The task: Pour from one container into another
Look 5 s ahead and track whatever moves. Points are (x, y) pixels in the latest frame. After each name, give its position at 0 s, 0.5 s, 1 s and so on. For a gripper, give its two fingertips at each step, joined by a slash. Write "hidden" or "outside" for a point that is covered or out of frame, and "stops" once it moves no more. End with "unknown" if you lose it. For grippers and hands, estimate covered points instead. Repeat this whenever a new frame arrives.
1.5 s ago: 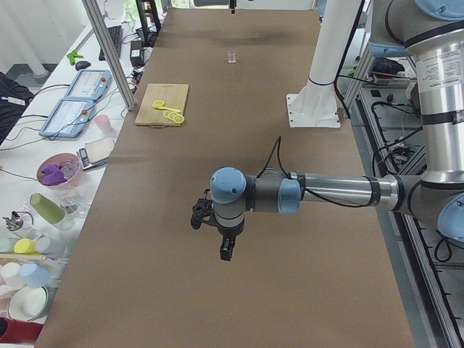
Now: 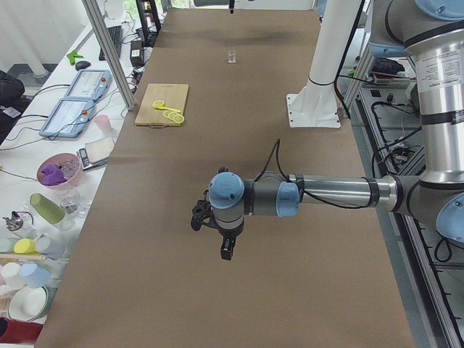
robot's left gripper: (229, 252)/(236, 227) (224, 245)/(231, 219) (215, 238)/(222, 213) (203, 227)/(210, 203) (193, 216)/(200, 193) (188, 194)/(196, 173) (195, 180)/(201, 160) (202, 175)/(206, 156) (203, 170)/(205, 153) (204, 165)/(206, 148) (212, 168)/(212, 151)
robot's right gripper: (233, 15)/(234, 9) (231, 17)/(231, 12) (228, 17)/(228, 11) (226, 16)/(226, 10) (226, 17)/(225, 11) (228, 19)/(224, 13) (229, 22)/(221, 17) (233, 26)/(223, 23) (238, 31)/(227, 29) (239, 32)/(227, 29) (233, 35)/(222, 32)

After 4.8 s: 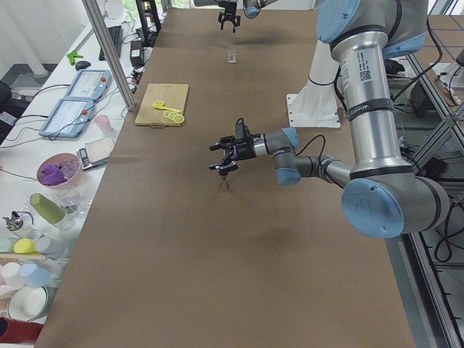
robot's left gripper: (209, 167)/(209, 150) (217, 169)/(218, 152) (222, 172)/(222, 155) (222, 176)/(222, 159) (222, 180)/(222, 163) (223, 184)/(222, 167) (224, 186)/(224, 169) stops
robot's right gripper: (235, 34)/(224, 31) (233, 38)/(222, 36) (236, 44)/(225, 42) (238, 49)/(227, 47) (239, 52)/(227, 50) (239, 56)/(227, 54) (239, 60)/(228, 57) (237, 62)/(227, 60) stops

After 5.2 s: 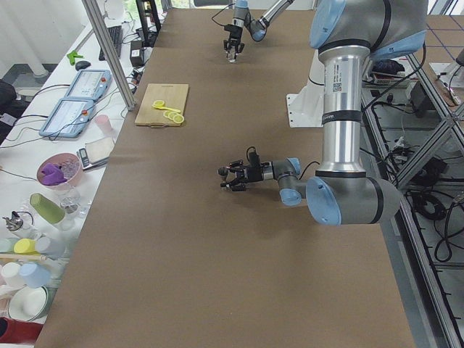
small clear glass beaker: (232, 57) (229, 51) (223, 50) (220, 50) (218, 49) (217, 49) (217, 49) (218, 49) (219, 49) (221, 52) (222, 54)
steel double-cone jigger: (223, 179) (223, 179) (223, 178) (223, 175) (223, 169) (223, 154) (217, 134) (211, 114) (205, 98) (200, 95) (205, 89)
robot's left gripper: (221, 185)/(220, 173) (219, 183)/(219, 176) (219, 182)/(219, 177) (219, 180)/(219, 176) (219, 173)/(219, 169) (219, 158)/(219, 155) (215, 139)/(216, 136) (206, 116)/(208, 114) (202, 101)/(205, 99) (199, 98)/(202, 97) (204, 91)/(207, 91)
robot's right gripper: (235, 60)/(228, 59) (232, 56)/(226, 55) (226, 56)/(220, 55) (224, 53)/(218, 52) (221, 54)/(216, 53) (221, 53)/(215, 52) (220, 51)/(213, 50) (222, 53)/(215, 52) (224, 54)/(217, 52) (225, 57)/(218, 55) (227, 61)/(220, 59)

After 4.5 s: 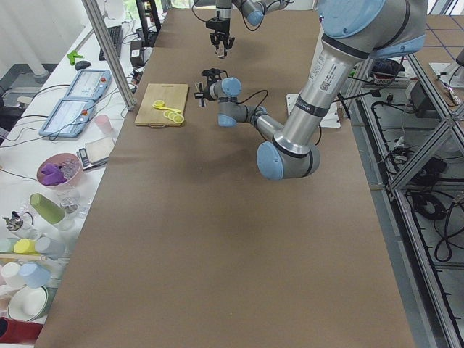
small clear glass beaker: (221, 52) (222, 54) (221, 54) (223, 54) (225, 54) (228, 55) stops
robot's left gripper: (199, 98)/(202, 97) (204, 90)/(208, 90) (215, 80)/(218, 81) (223, 79)/(227, 79) stops
robot's right gripper: (226, 58)/(219, 56) (227, 61)/(220, 59) (227, 61)/(219, 59) (227, 61)/(219, 59) (230, 61)/(222, 60) (234, 64)/(226, 62) stops

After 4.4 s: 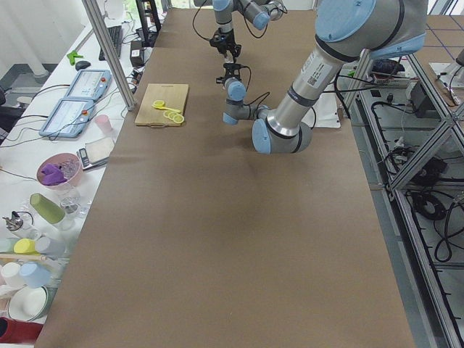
small clear glass beaker: (230, 57) (230, 57) (231, 58) (231, 58) (230, 59) (230, 57) (232, 51) (233, 43) (233, 35) (234, 32) (232, 30)
robot's left gripper: (225, 78)/(229, 79) (226, 78)/(230, 78) (226, 78)/(230, 78) (226, 78)/(230, 78) (226, 78)/(230, 78) (226, 78)/(230, 78) (227, 78)/(230, 78) (227, 78)/(230, 78) (226, 78)/(230, 78) (225, 85)/(228, 85) (222, 89)/(226, 89)
robot's right gripper: (235, 64)/(228, 62) (236, 64)/(228, 62) (237, 64)/(230, 62) (238, 63)/(230, 61) (237, 63)/(230, 62) (237, 63)/(229, 61) (239, 57)/(232, 55) (240, 49)/(232, 48) (239, 43)/(231, 41) (239, 38)/(232, 35) (236, 34)/(230, 32)

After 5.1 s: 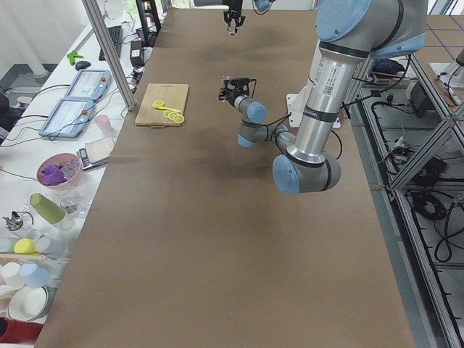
small clear glass beaker: (232, 30) (229, 33) (227, 36) (225, 39) (225, 42) (225, 44) stops
steel double-cone jigger: (225, 89) (225, 99) (223, 109) (218, 119) (216, 125) (214, 130) (211, 137) (206, 147) (202, 158) (200, 171) (198, 187)
robot's left gripper: (222, 90)/(226, 90) (224, 101)/(228, 100) (214, 108)/(217, 106) (213, 121)/(215, 118) (210, 127)/(211, 125) (208, 134)/(209, 131) (206, 141)/(206, 138) (204, 151)/(204, 147) (197, 162)/(196, 159) (194, 179)/(193, 175) (193, 195)/(191, 191)
robot's right gripper: (236, 34)/(230, 32) (233, 38)/(228, 36) (229, 41)/(223, 39) (228, 44)/(222, 41) (229, 49)/(223, 46) (228, 51)/(222, 48) (230, 50)/(221, 47) (232, 50)/(222, 45) (236, 41)/(225, 38) (238, 29)/(232, 26) (243, 17)/(242, 11)

